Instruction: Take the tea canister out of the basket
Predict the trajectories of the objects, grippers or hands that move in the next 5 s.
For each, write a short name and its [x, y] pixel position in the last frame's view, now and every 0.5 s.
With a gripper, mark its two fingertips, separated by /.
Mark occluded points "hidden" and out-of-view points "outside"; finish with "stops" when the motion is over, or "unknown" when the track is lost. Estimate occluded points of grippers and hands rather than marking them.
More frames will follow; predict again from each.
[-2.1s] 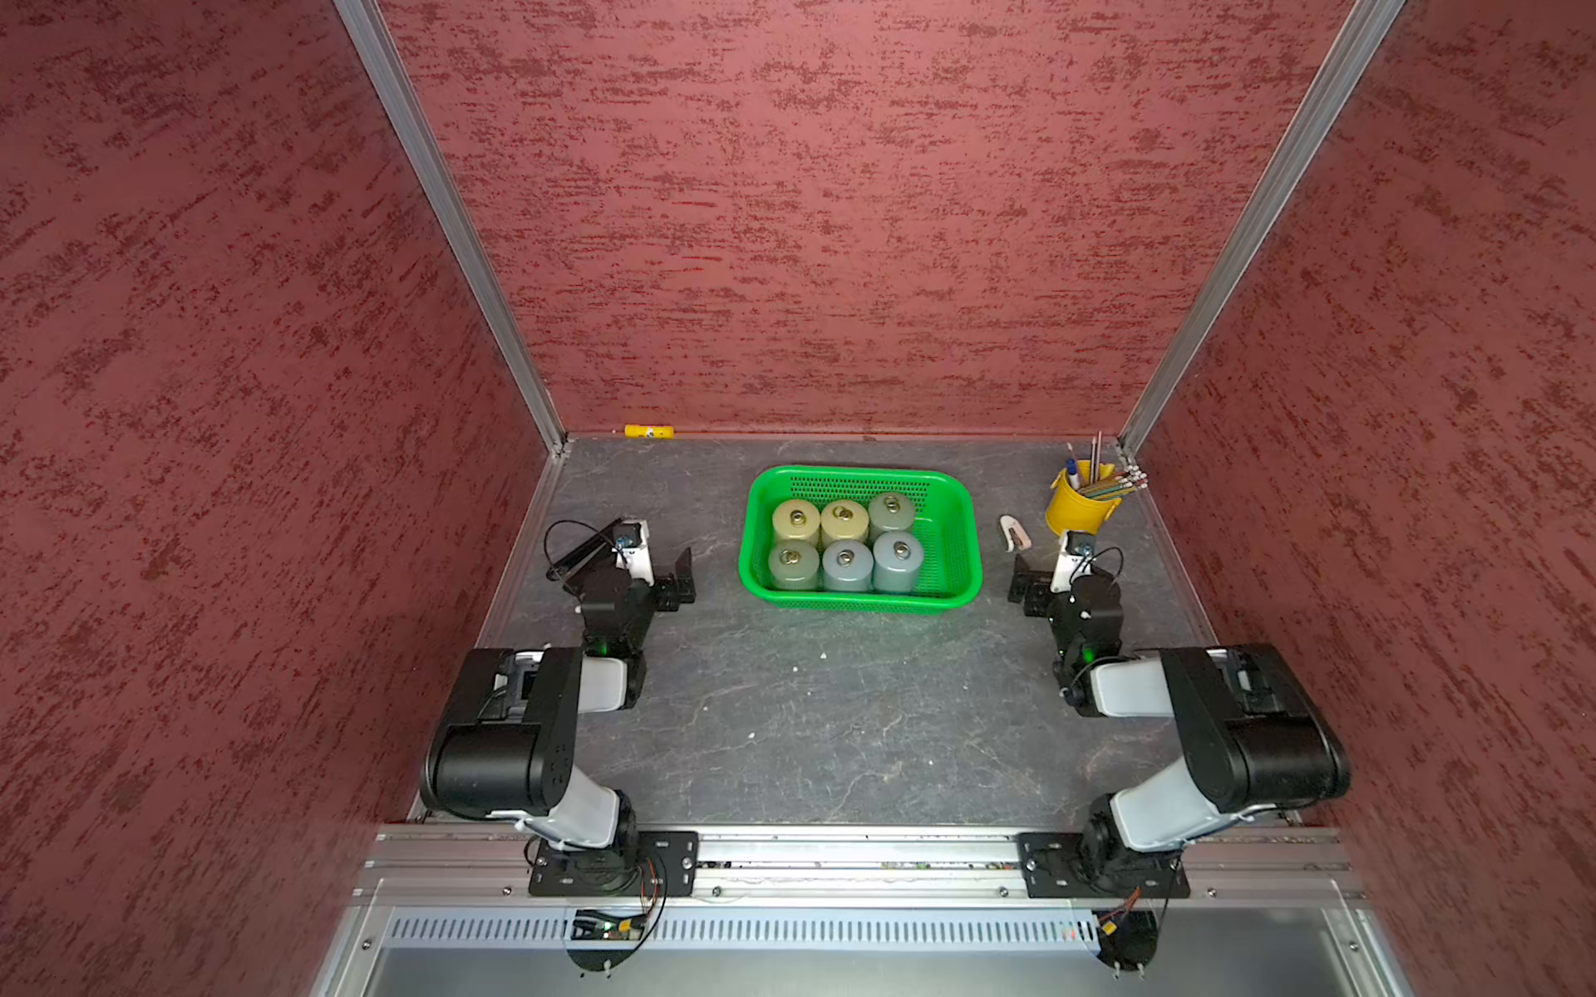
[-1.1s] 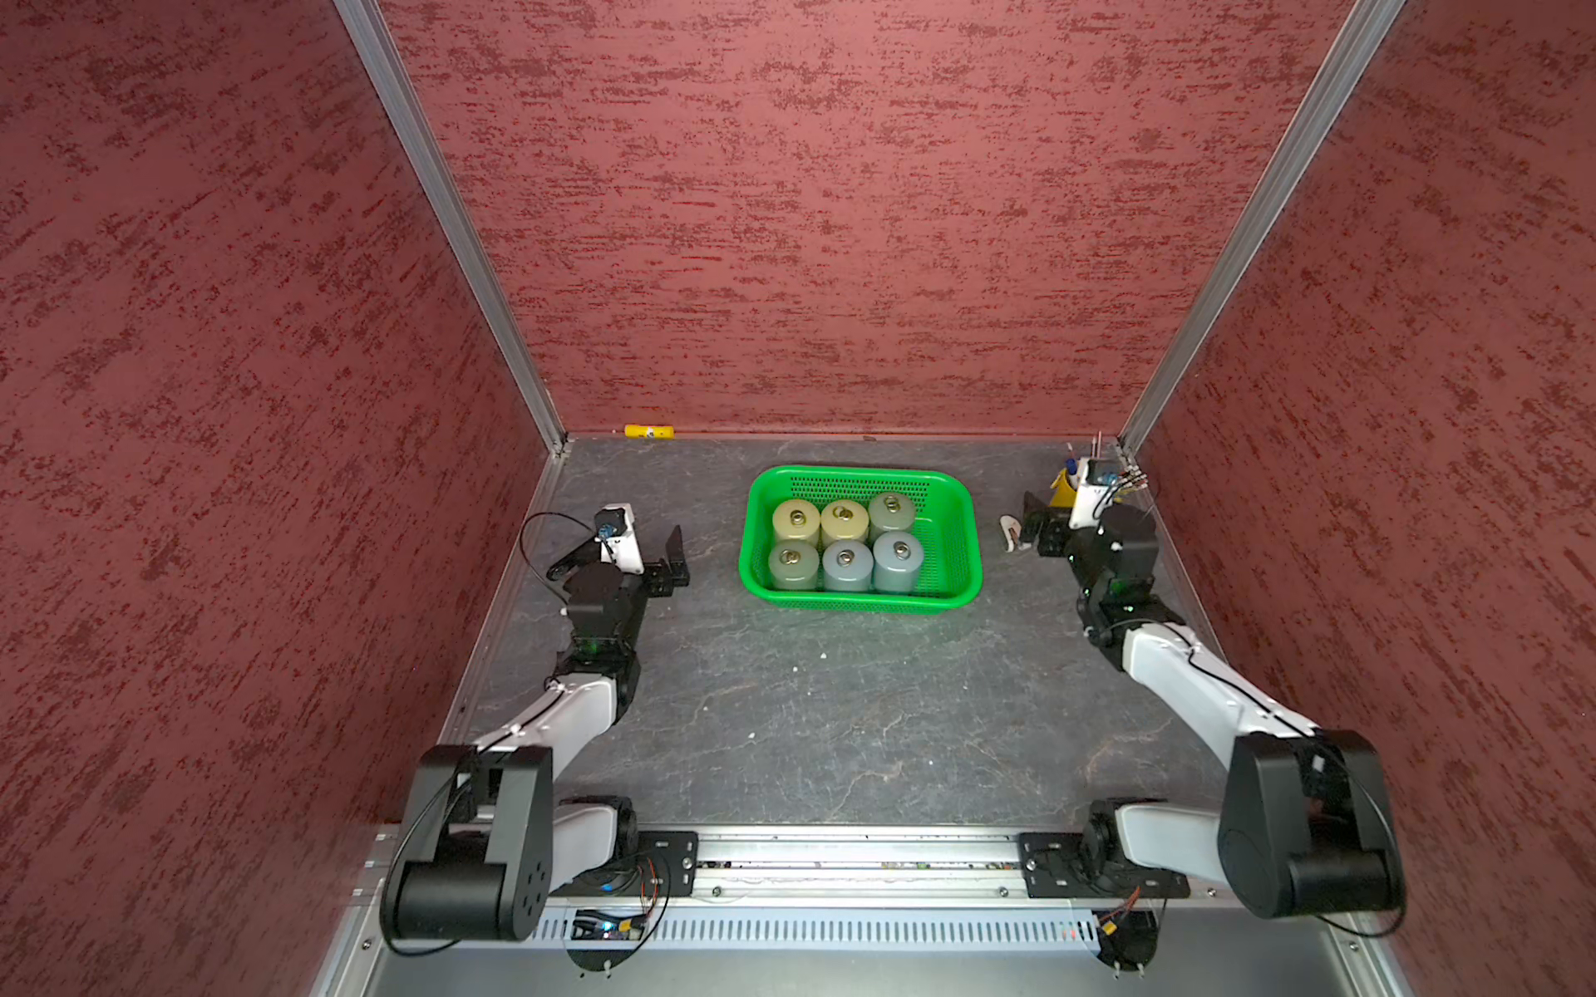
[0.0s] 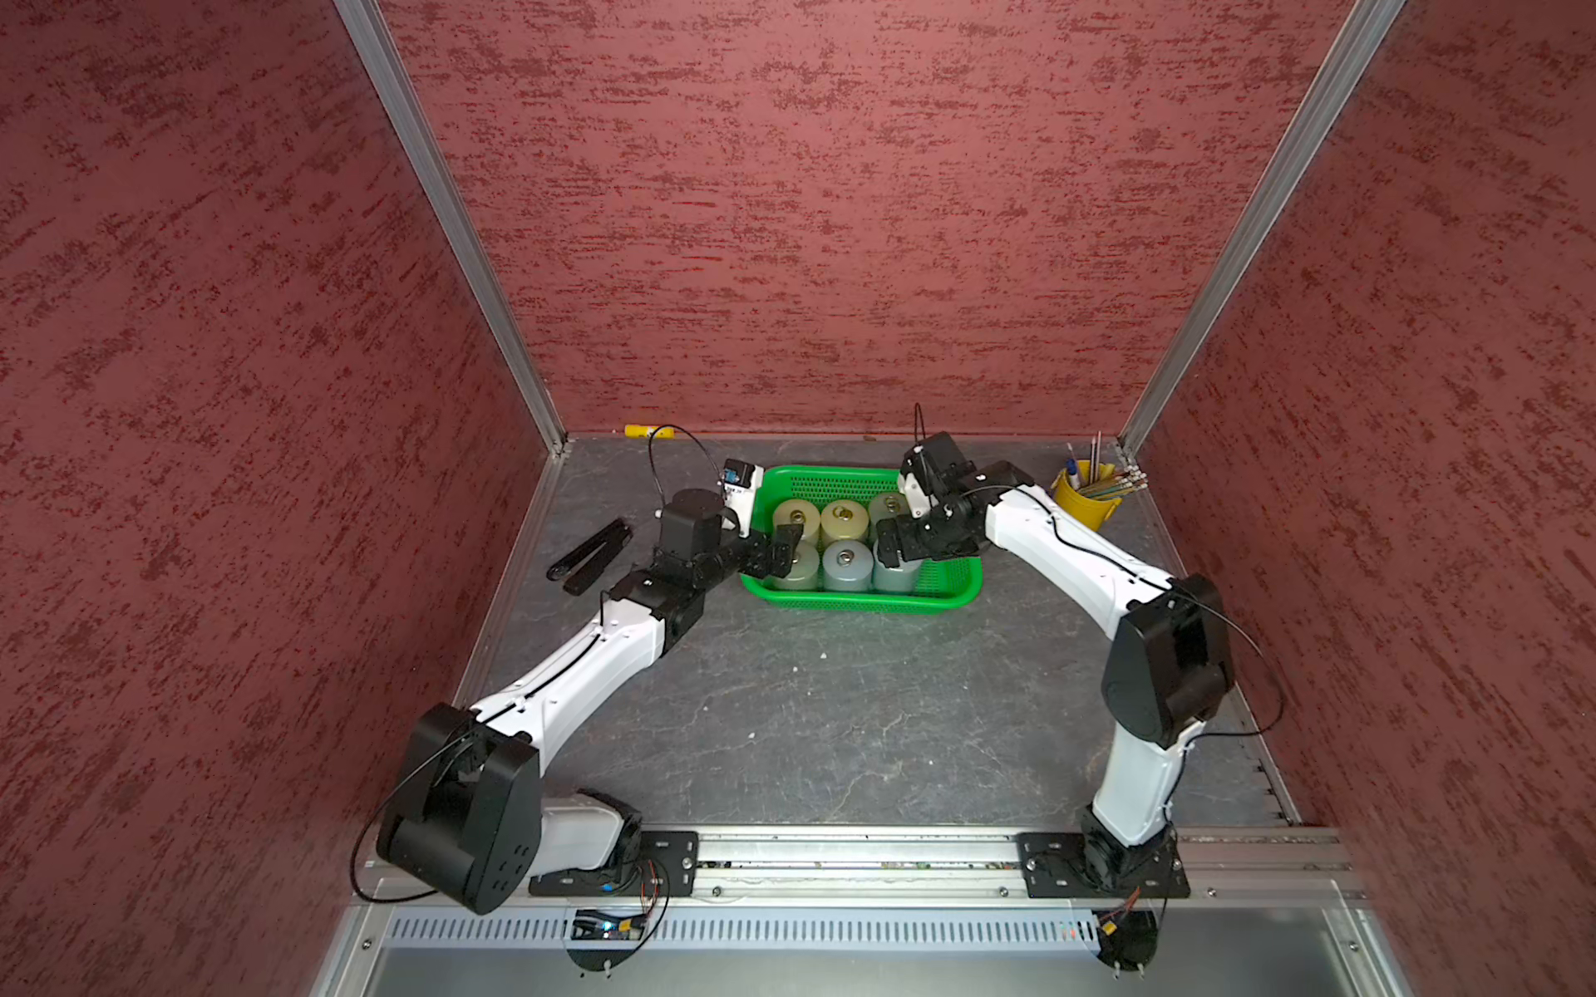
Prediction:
blue-grey tea canister: [898, 563] [898, 563] [898, 563] [902, 563] [906, 563] [908, 563] [927, 570] [952, 577] [965, 597] [943, 644] [945, 655]
robot's right gripper: [881, 556]/[936, 548] [874, 553]/[927, 550] [875, 549]/[925, 547] [879, 550]/[930, 547] [884, 556]/[937, 552] [888, 559]/[935, 555] [896, 555]/[944, 549] [935, 542]/[989, 534] [946, 598]/[1000, 587] [919, 637]/[969, 624] [925, 651]/[974, 638]

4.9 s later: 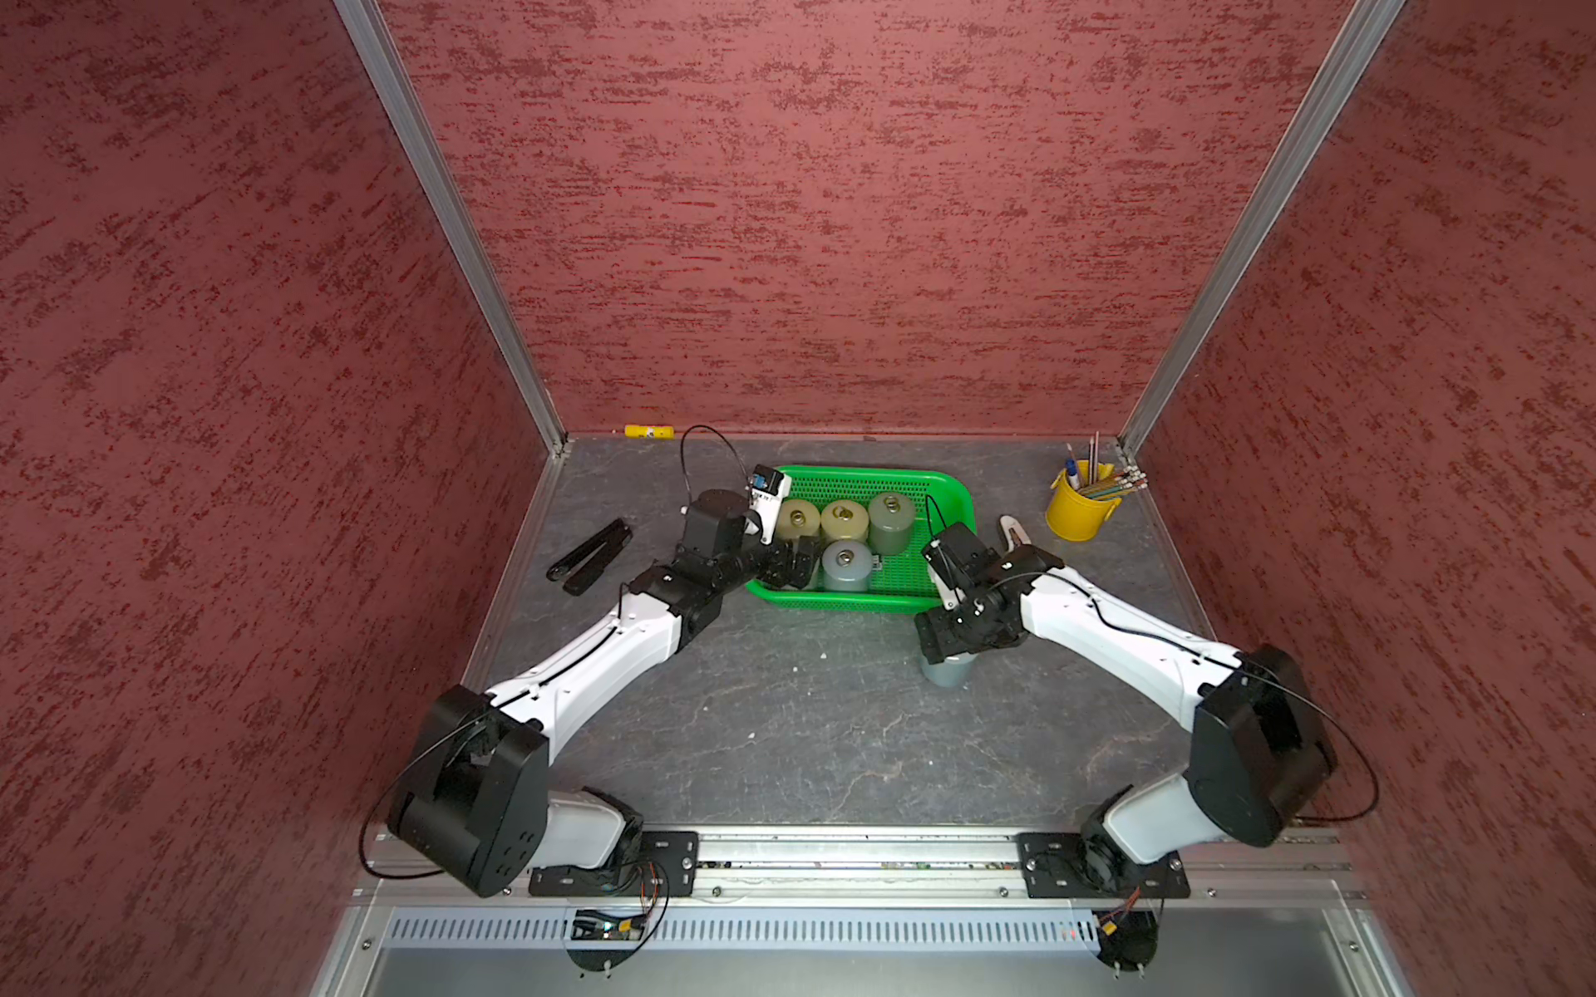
robot's right gripper: [925, 651]/[974, 637] [922, 648]/[971, 634] [921, 648]/[973, 634] [917, 643]/[976, 629] [947, 538]/[997, 538] [959, 538]/[988, 538] [960, 549]/[981, 549] [963, 545]/[974, 546] stops

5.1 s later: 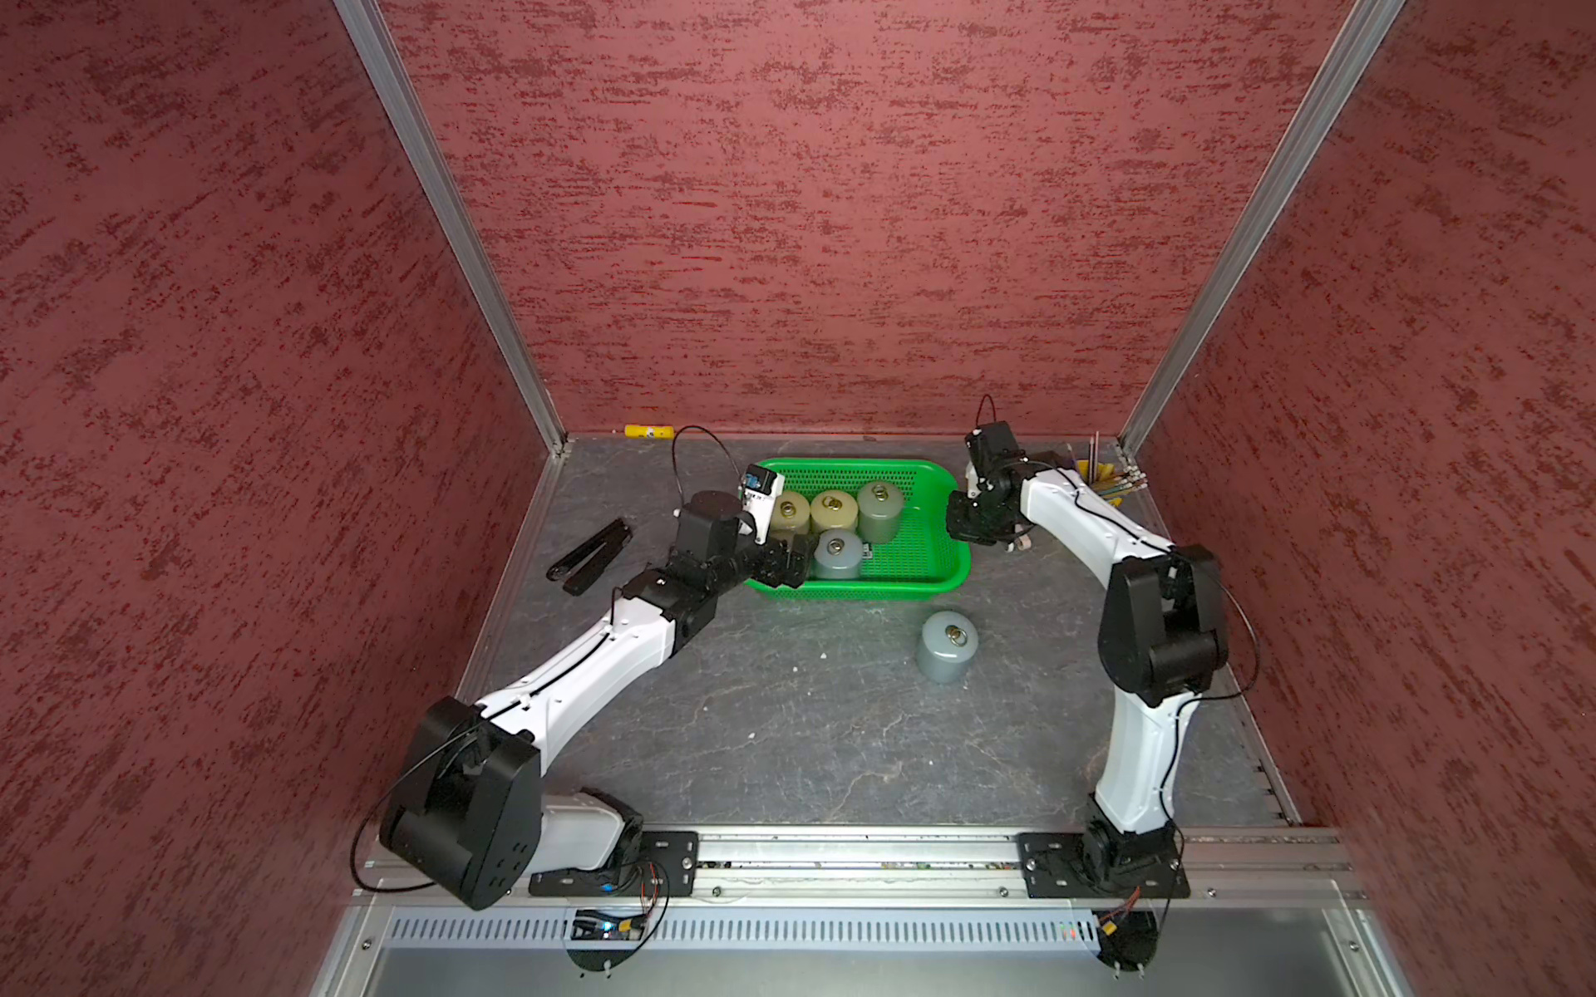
robot's left gripper: [761, 519]/[816, 539] [710, 515]/[765, 515] [744, 519]/[796, 535] [764, 525]/[815, 546] [771, 529]/[823, 553] stops
robot's right gripper: [955, 533]/[966, 535] [934, 524]/[982, 534] [910, 469]/[964, 469] [874, 482]/[927, 480] [862, 487]/[913, 487] [857, 495]/[906, 495] [865, 502]/[912, 501] [874, 507]/[920, 505] [875, 508]/[920, 505] [886, 523]/[933, 518] [882, 520]/[933, 507]

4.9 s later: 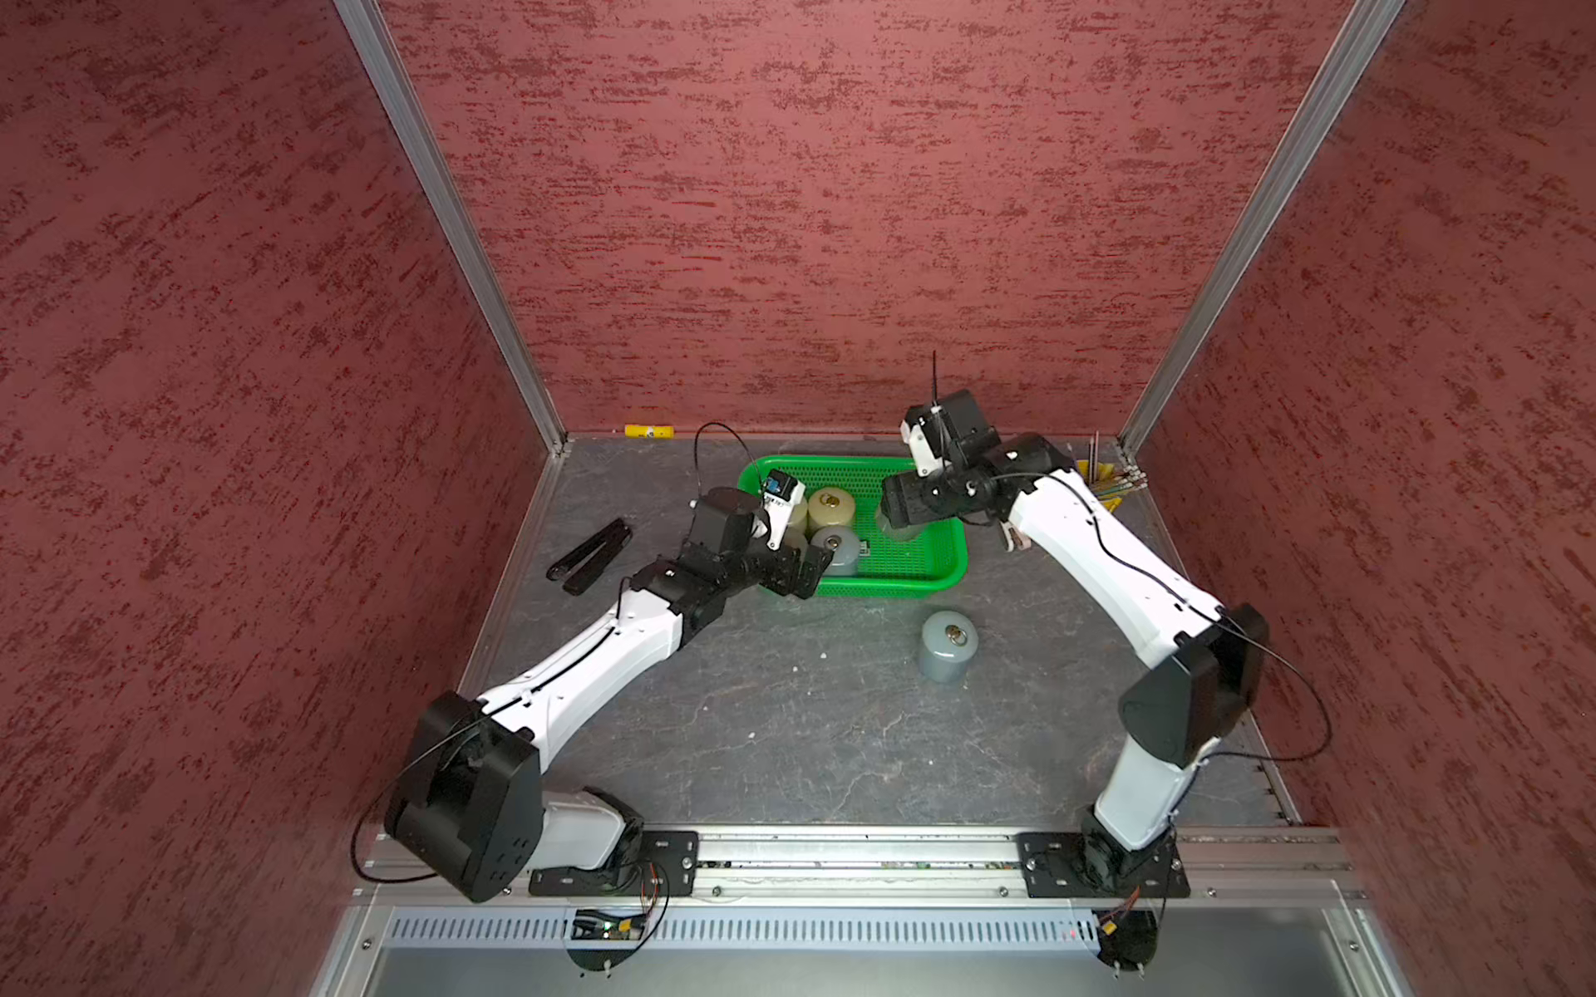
grey-green tea canister: [900, 511] [879, 600] [875, 641] stops
robot's left gripper: [779, 531]/[831, 556] [767, 526]/[819, 542] [772, 528]/[824, 548] [780, 532]/[831, 556] [783, 534]/[833, 558] [784, 534]/[834, 559] [784, 534]/[834, 560] [779, 529]/[831, 551] [714, 517]/[769, 521] [733, 527]/[788, 537] [750, 535]/[803, 552]
robot's right gripper: [884, 508]/[935, 497] [848, 618]/[892, 589] [855, 650]/[898, 622] [853, 648]/[897, 621] [855, 654]/[900, 628] [855, 657]/[899, 631] [849, 656]/[900, 627] [837, 609]/[891, 577] [827, 509]/[885, 493] [813, 508]/[863, 494] [812, 516]/[860, 501]

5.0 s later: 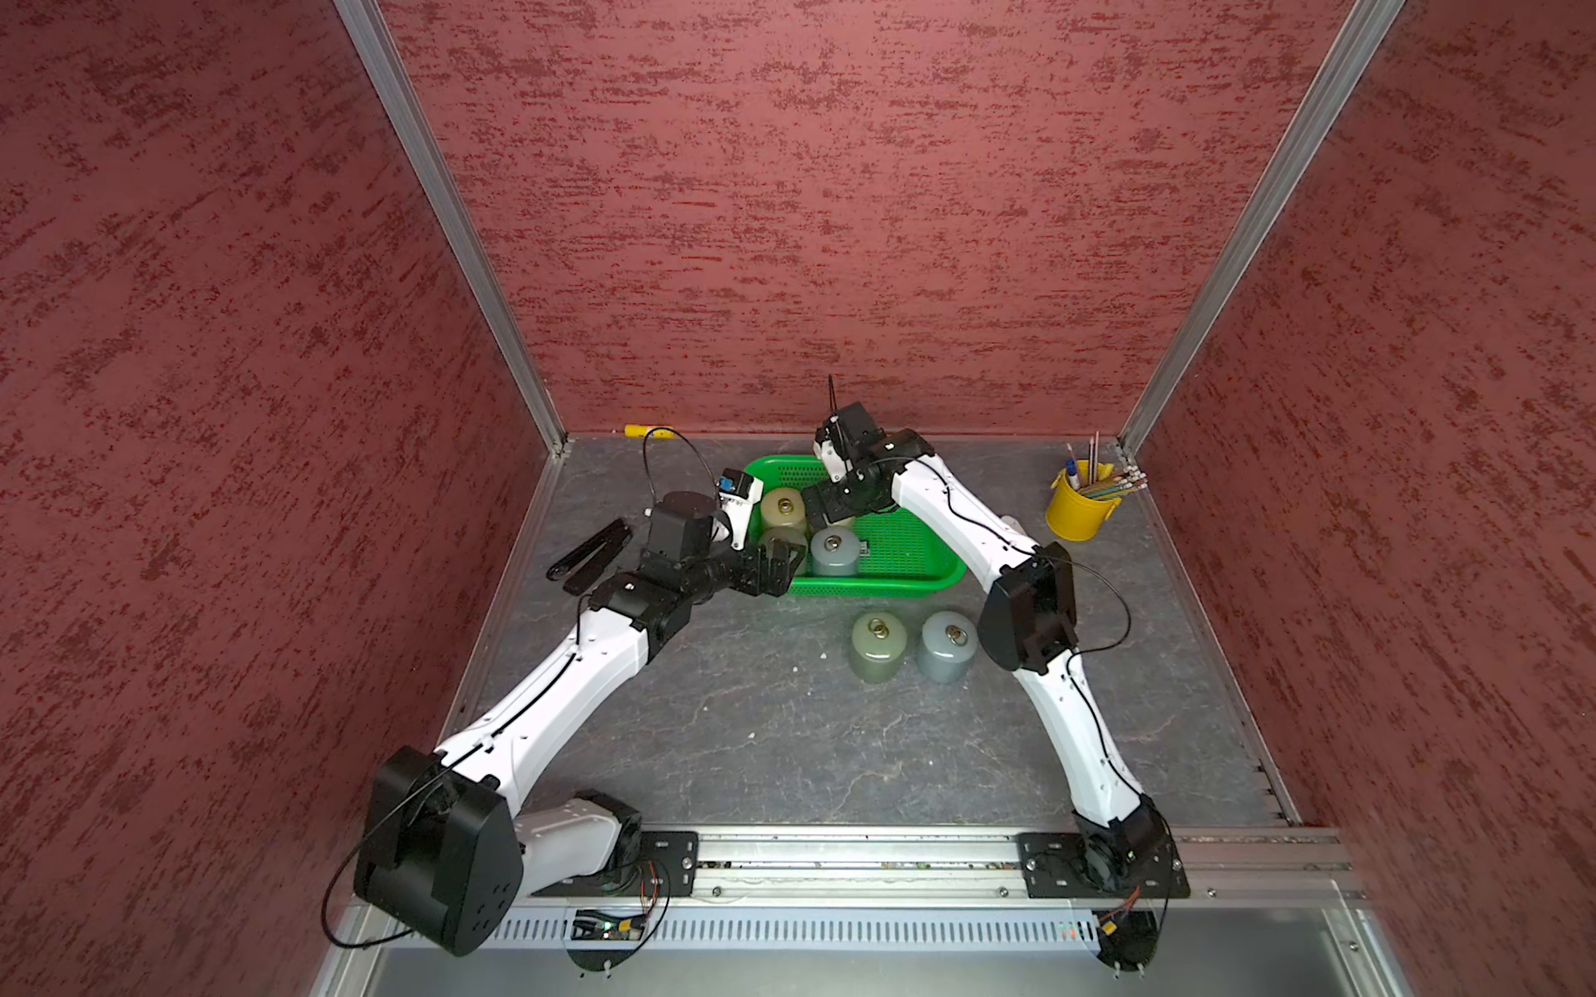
pale yellow tea canister: [833, 516] [833, 516] [840, 513] [840, 513] [850, 518] [875, 516] [875, 489] [810, 589] [787, 635] stops
robot's left gripper: [750, 536]/[803, 552] [749, 535]/[803, 551] [747, 535]/[802, 551] [747, 535]/[801, 551] [747, 535]/[801, 551] [748, 532]/[802, 548] [732, 519]/[788, 529] [695, 515]/[751, 512] stops
robot's right gripper: [812, 515]/[860, 500] [815, 521]/[862, 505] [819, 513]/[864, 499] [822, 511]/[863, 498] [832, 514]/[874, 501] [854, 509]/[897, 495] [852, 487]/[899, 468] [797, 612]/[833, 575] [767, 648]/[803, 611] stops

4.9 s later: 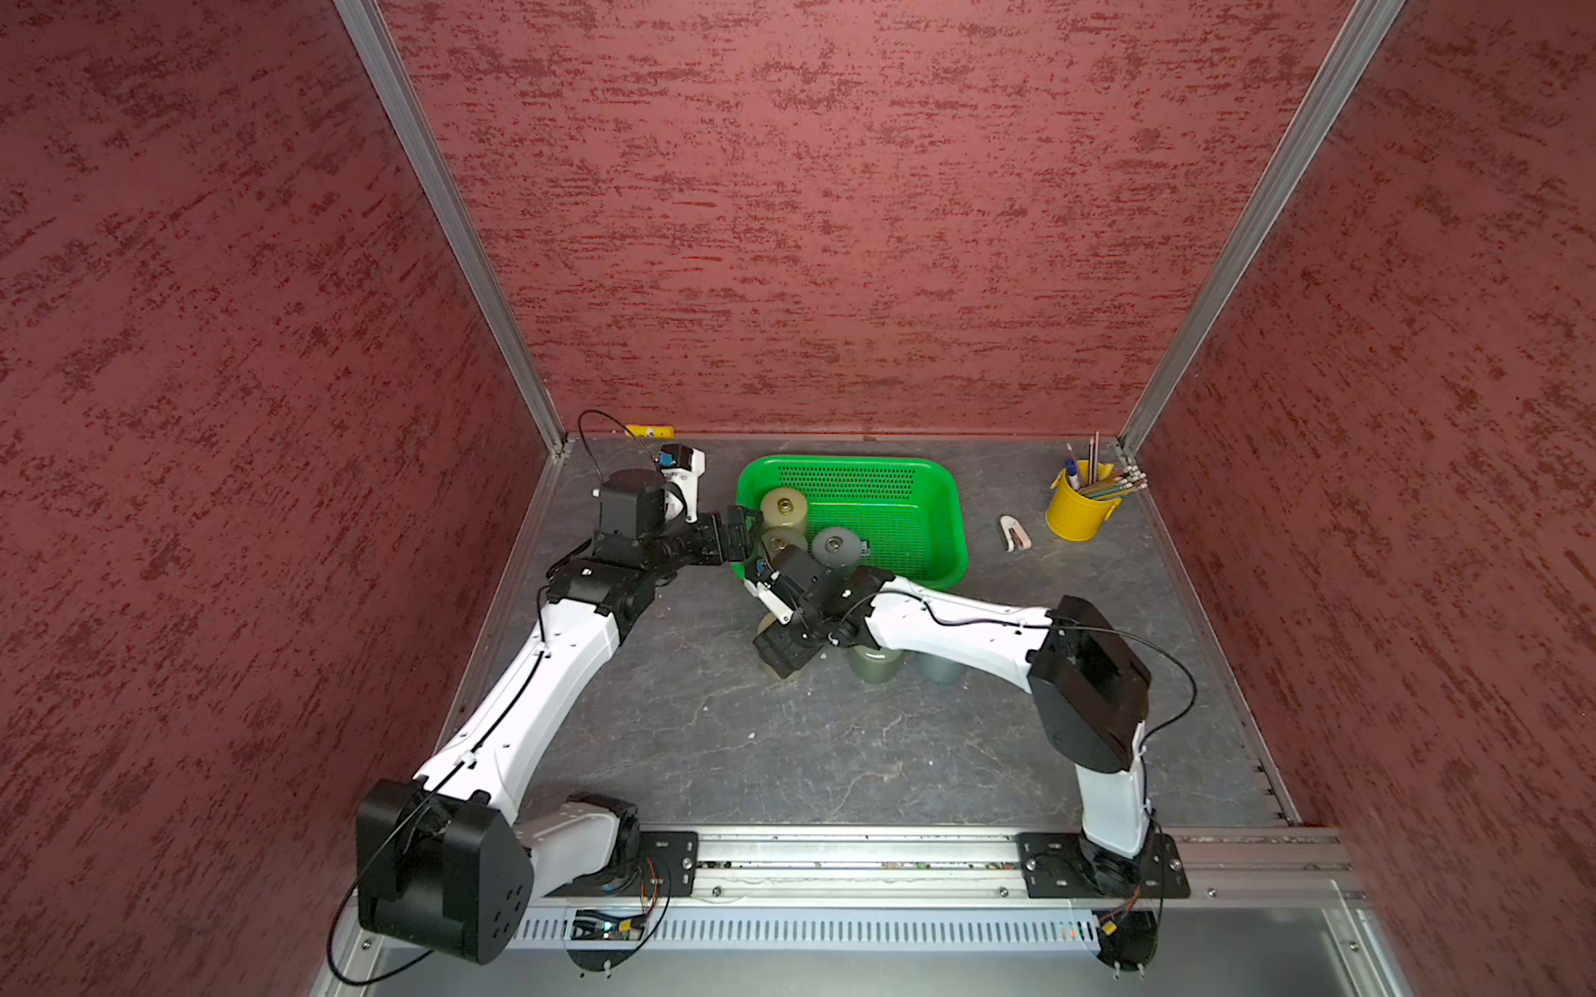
blue-grey tea canister: [835, 556] [835, 556] [835, 556] [835, 556] [835, 556] [835, 556] [836, 556] [839, 554] [840, 553] [864, 553] [923, 557]
robot's left gripper: [706, 517]/[761, 517] [707, 518]/[762, 518] [707, 518]/[762, 518] [741, 521]/[798, 530] [751, 523]/[806, 536] [751, 523]/[806, 536] [751, 523]/[806, 536] [749, 522]/[805, 536] [749, 523]/[805, 536] [757, 526]/[811, 542] [801, 543]/[847, 575]
robot's right gripper: [764, 657]/[801, 621] [761, 658]/[802, 620] [758, 644]/[805, 604] [808, 578]/[861, 548] [810, 547]/[859, 524] [812, 558]/[859, 535] [815, 557]/[862, 534] [818, 556]/[863, 535] [822, 557]/[863, 538] [842, 560]/[884, 541] [891, 545]/[941, 524]

